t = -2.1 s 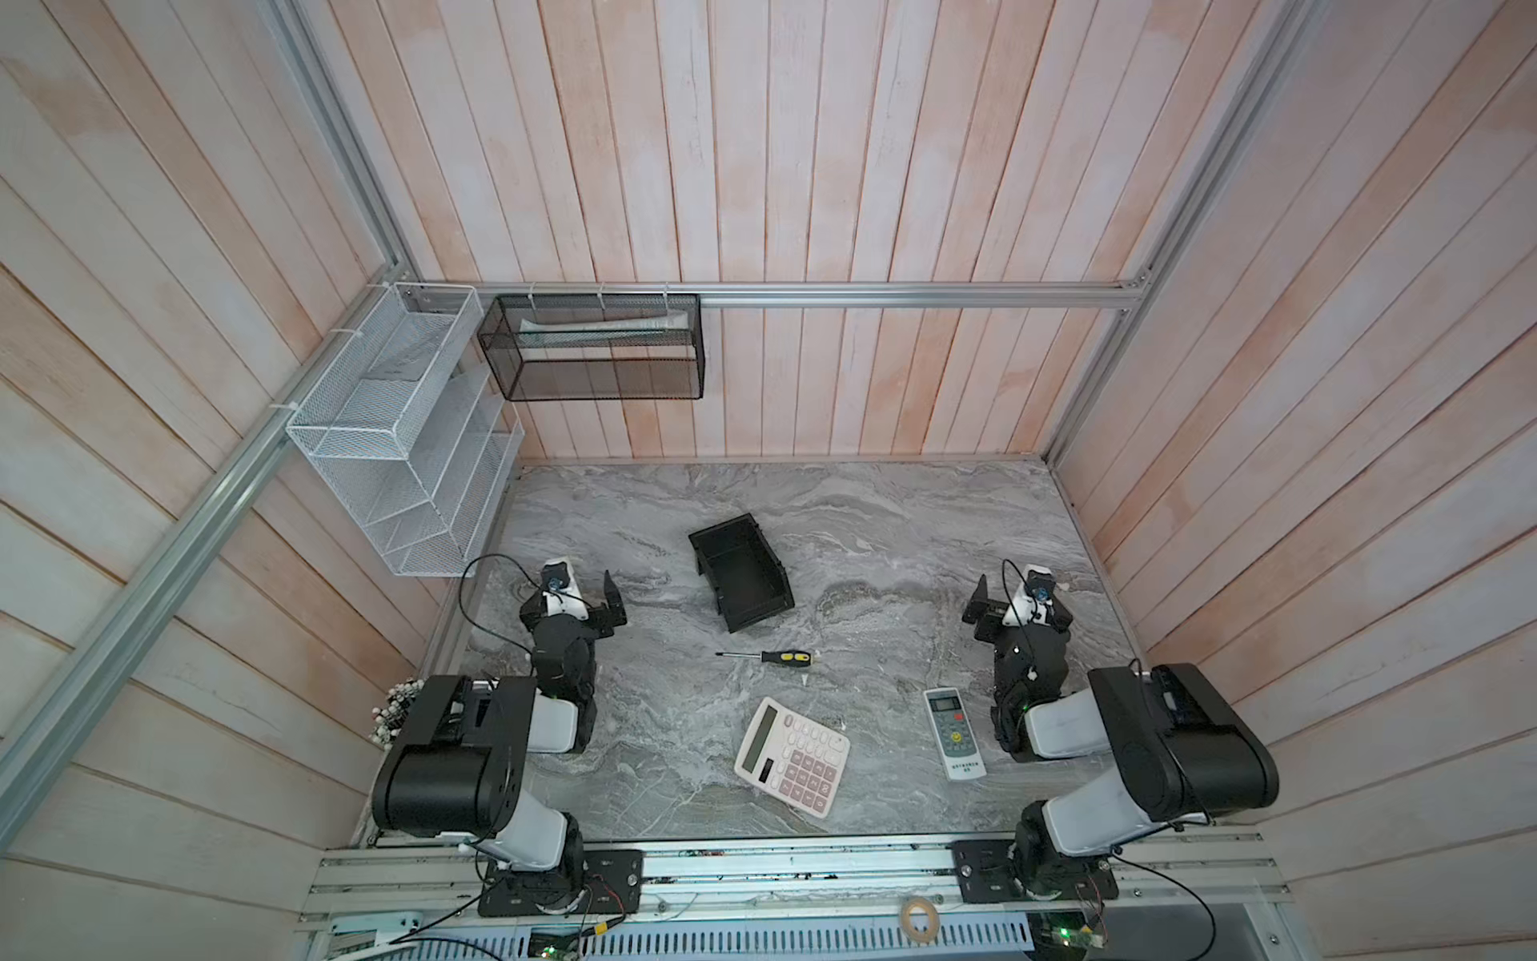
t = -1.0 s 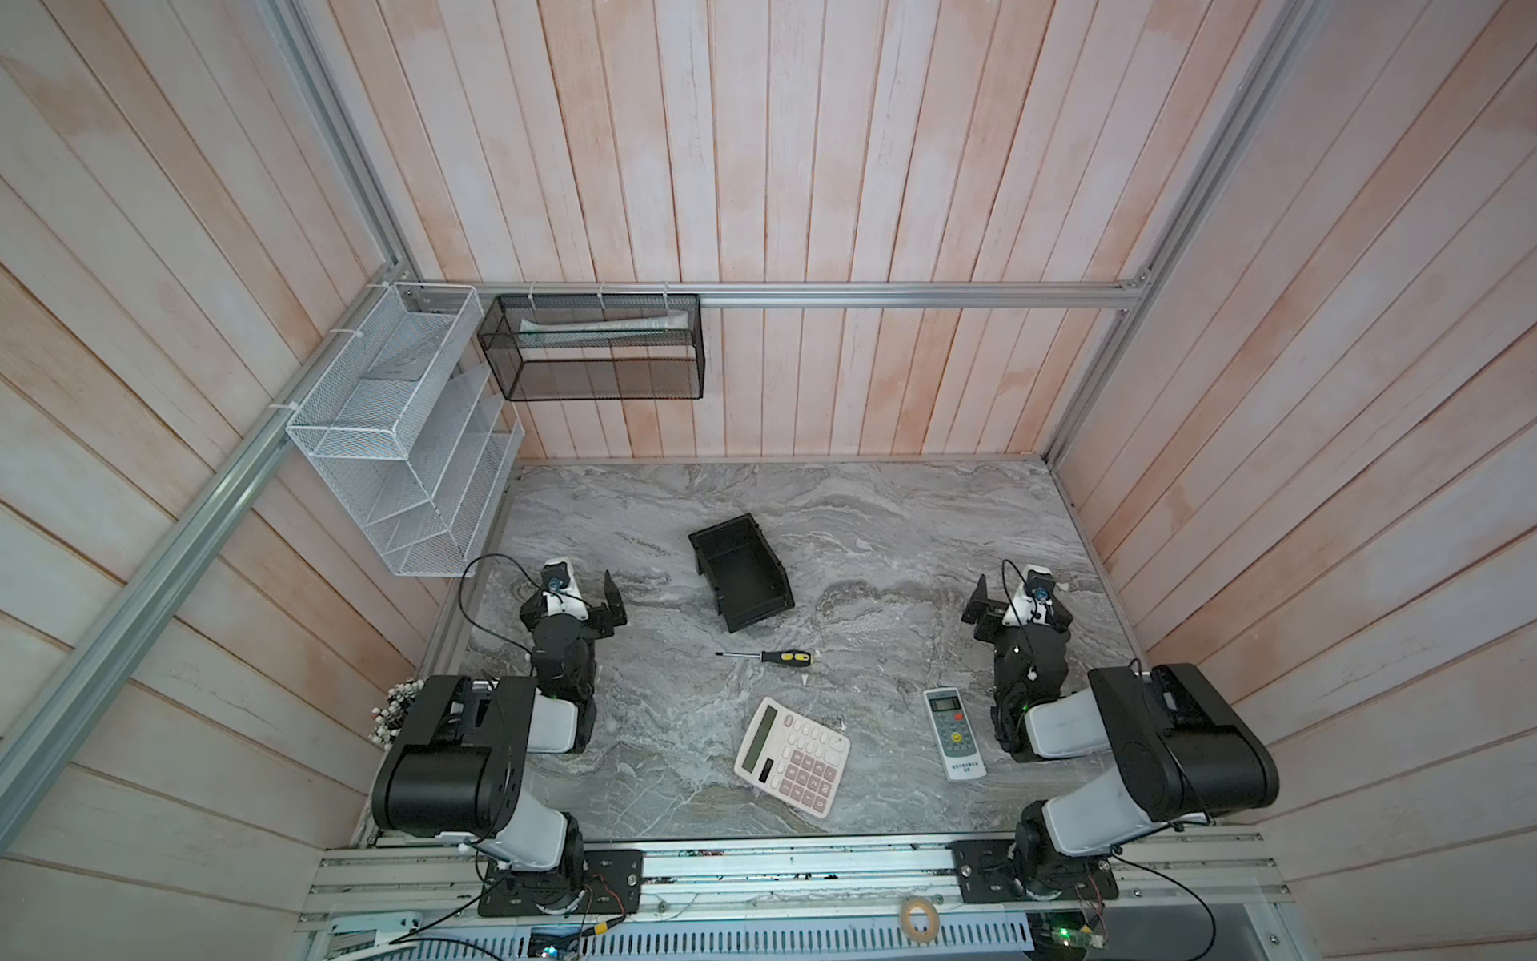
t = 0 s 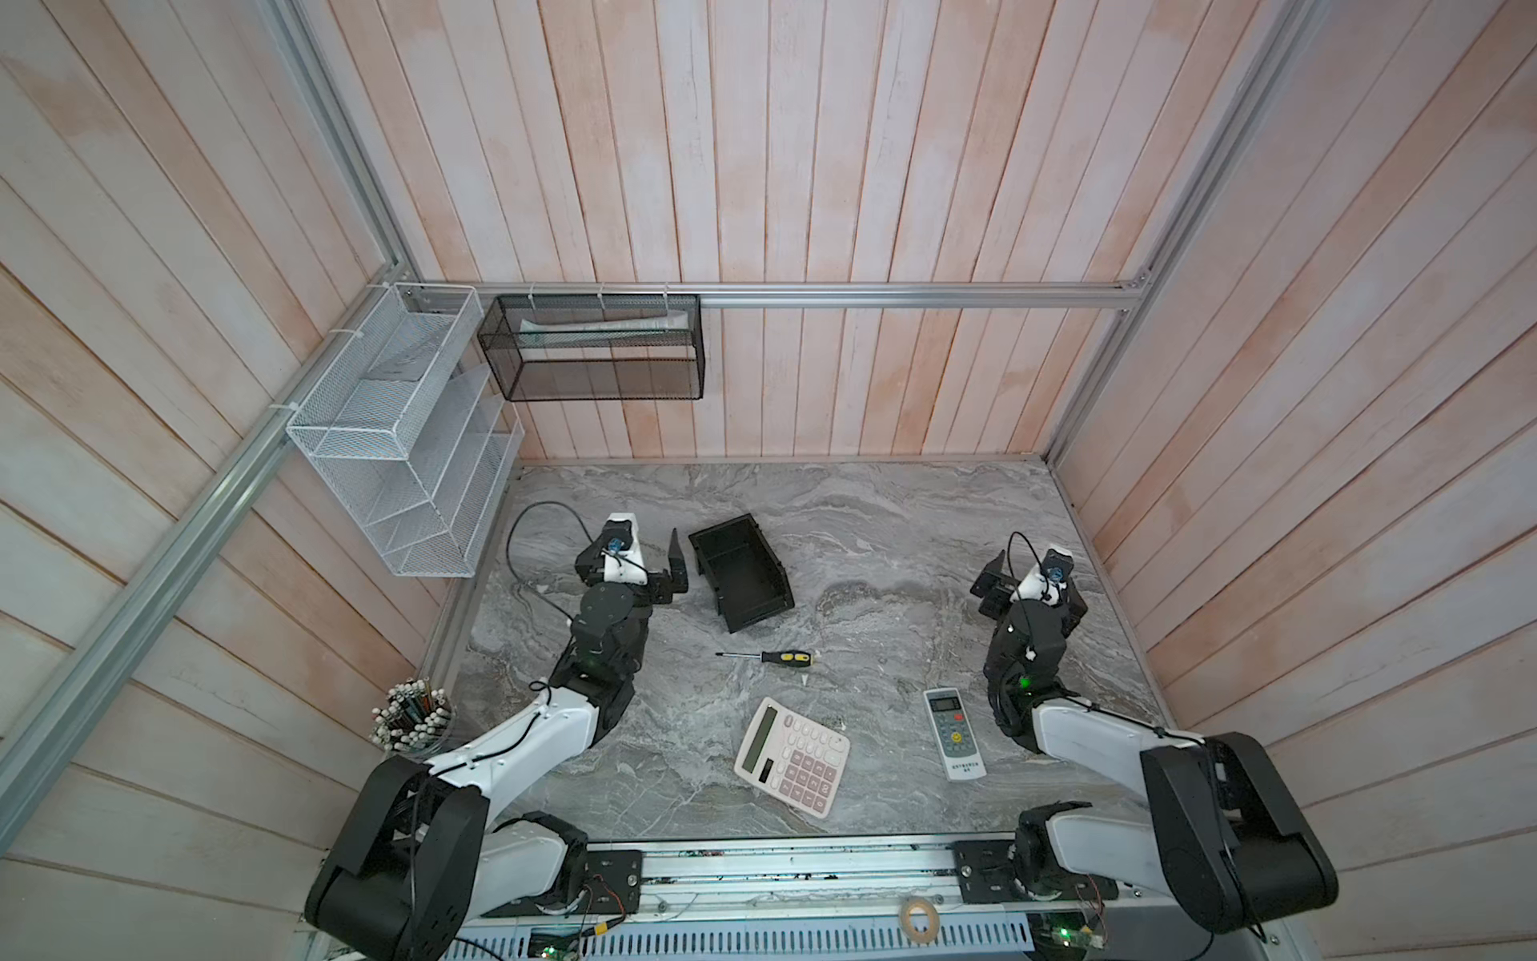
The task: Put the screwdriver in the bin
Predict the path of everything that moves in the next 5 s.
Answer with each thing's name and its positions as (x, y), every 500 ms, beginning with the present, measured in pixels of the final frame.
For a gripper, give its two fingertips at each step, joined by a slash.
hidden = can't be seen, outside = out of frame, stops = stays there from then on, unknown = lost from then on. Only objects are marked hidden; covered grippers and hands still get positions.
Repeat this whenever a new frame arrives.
black plastic bin: (740, 572) (740, 572) (740, 572) (740, 572) (791, 572) (836, 562) stops
robot's left gripper: (610, 532)/(674, 533) (722, 559)/(782, 585) (704, 580)/(765, 595) (672, 608)/(728, 608) (686, 617)/(739, 617) (694, 611)/(746, 611) (692, 611)/(744, 611) (675, 632)/(724, 628) (663, 639)/(711, 631) (669, 641)/(715, 633) (677, 611)/(725, 606)
robot's right gripper: (1005, 553)/(1066, 579) (947, 533)/(1004, 545) (812, 536)/(860, 530) (754, 554)/(781, 547) (816, 566)/(822, 564) (860, 561)/(872, 559) (817, 564)/(862, 547) (775, 656)/(807, 627) (771, 667)/(796, 645) (785, 665)/(795, 657) (786, 653)/(796, 646)

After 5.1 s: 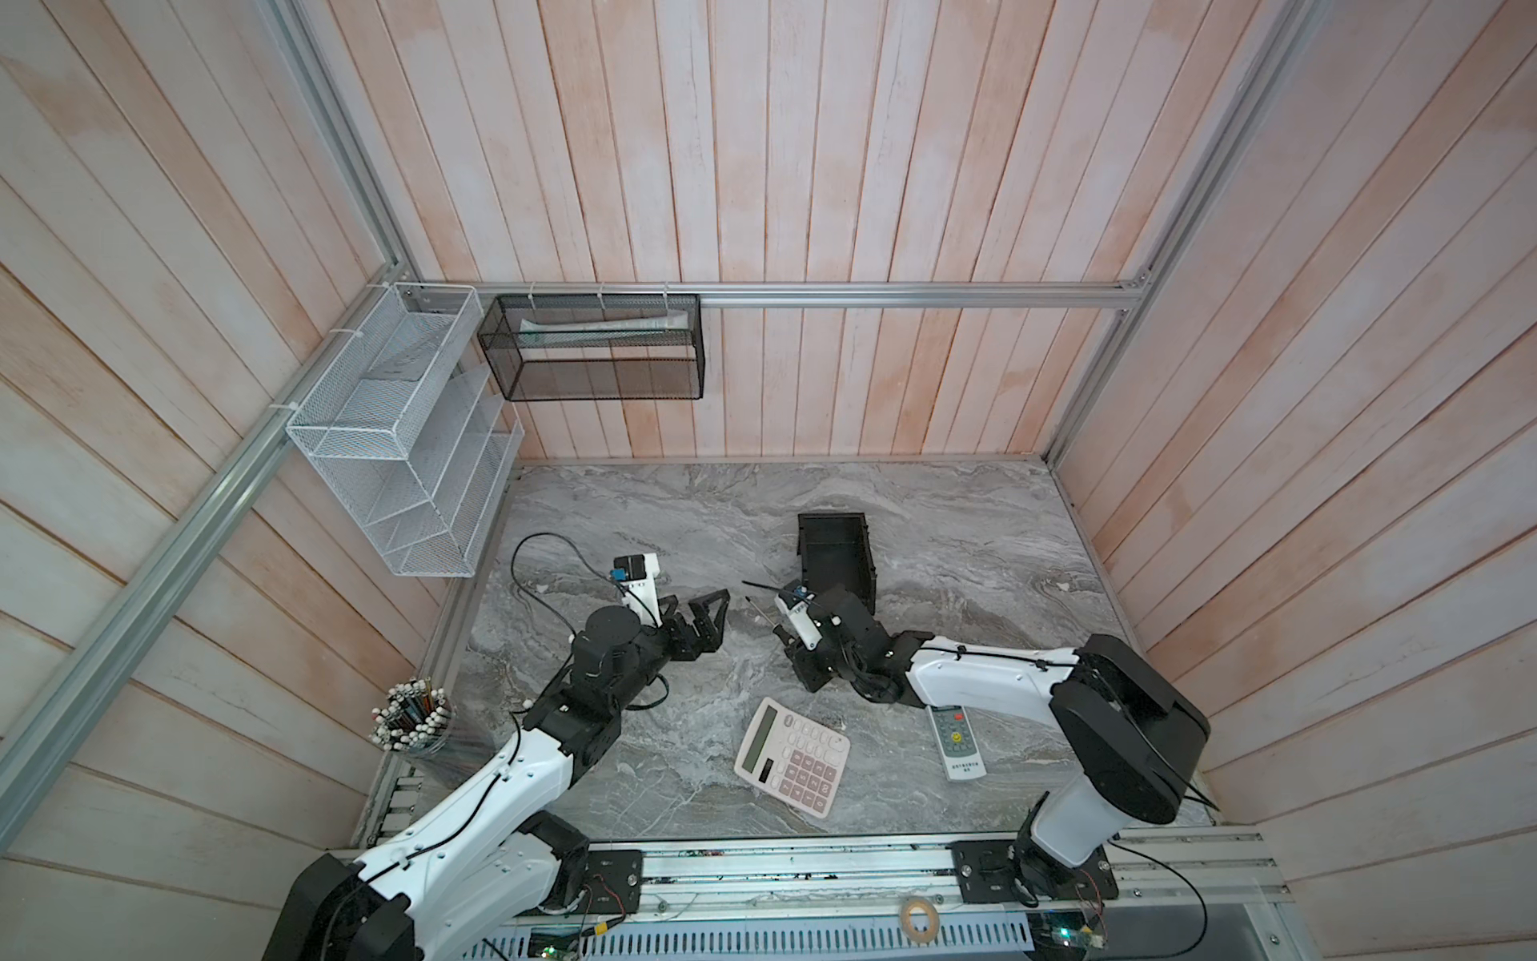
black and yellow screwdriver: (780, 637) (814, 596) (865, 553) (848, 557) hidden hidden hidden (831, 577) stops
robot's left gripper: (677, 598)/(726, 595) (690, 564)/(740, 564) (730, 567)/(779, 571) (739, 586)/(786, 589) (738, 590)/(785, 592) (734, 594)/(782, 596) (726, 591)/(774, 593) (644, 552)/(701, 546) (523, 615)/(583, 588) (530, 594)/(589, 575) (539, 590)/(599, 575)
robot's right gripper: (786, 649)/(796, 642) (815, 588)/(826, 582) (865, 565)/(877, 561) (837, 569)/(848, 565) (831, 575)/(841, 569) (830, 581)/(844, 571) (816, 562)/(861, 536) (912, 518)/(973, 520) (1004, 582)/(1064, 611) (1011, 597)/(1071, 629) (982, 603)/(1045, 620)

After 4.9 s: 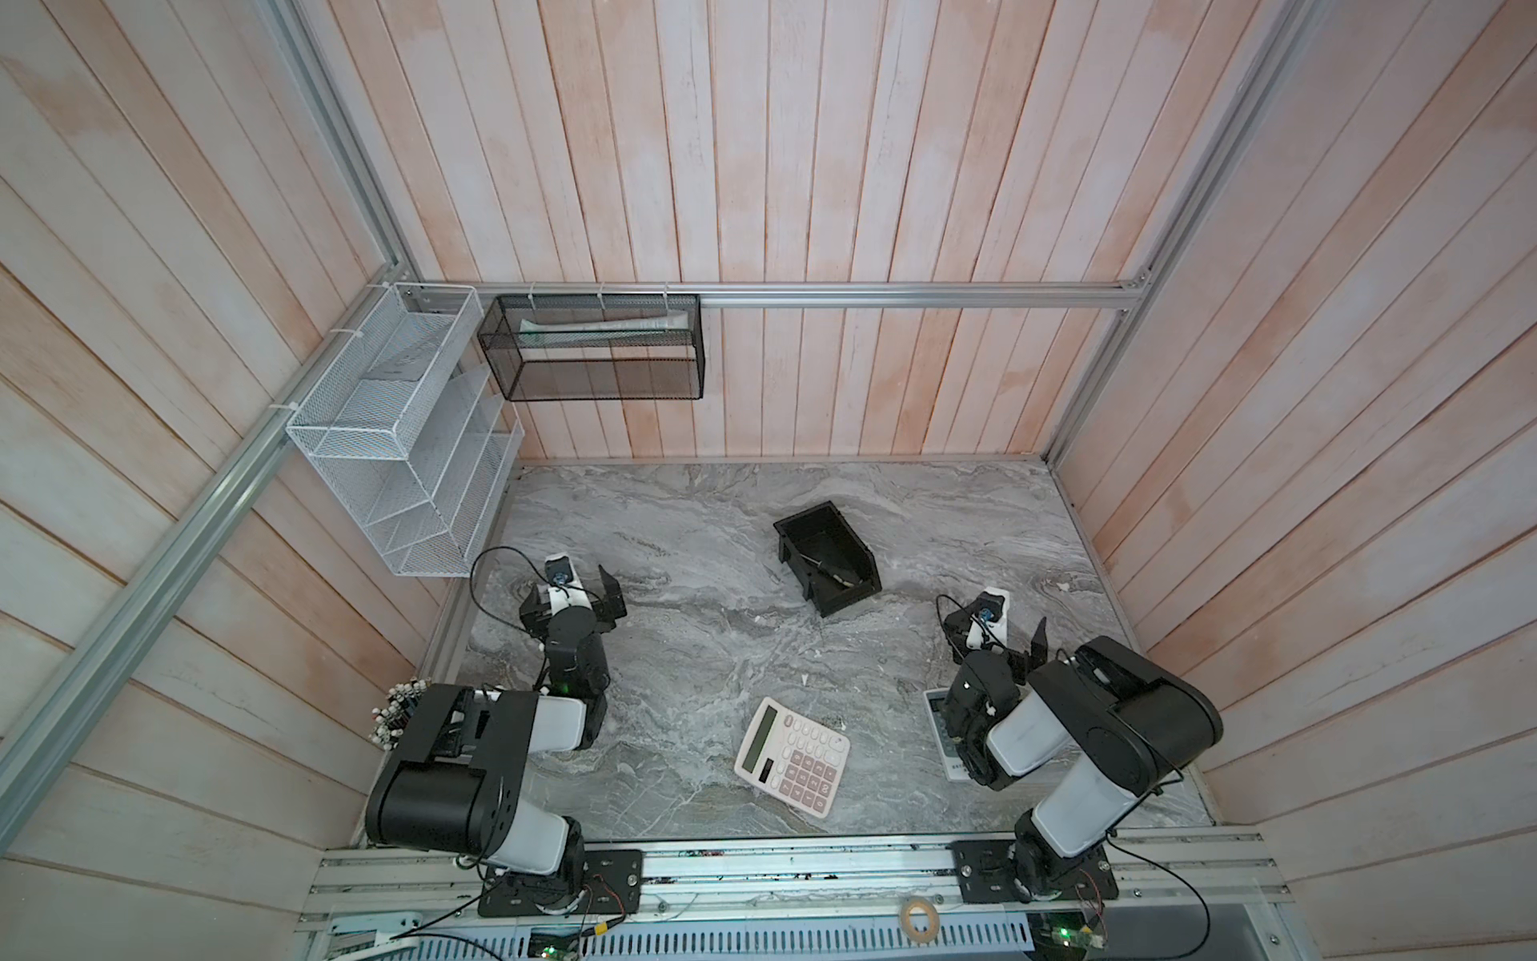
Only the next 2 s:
robot's right gripper: (980, 603)/(1042, 620) (1008, 611)/(1071, 635) (1009, 586)/(1073, 610) (997, 577)/(1056, 594) (990, 577)/(1049, 592)

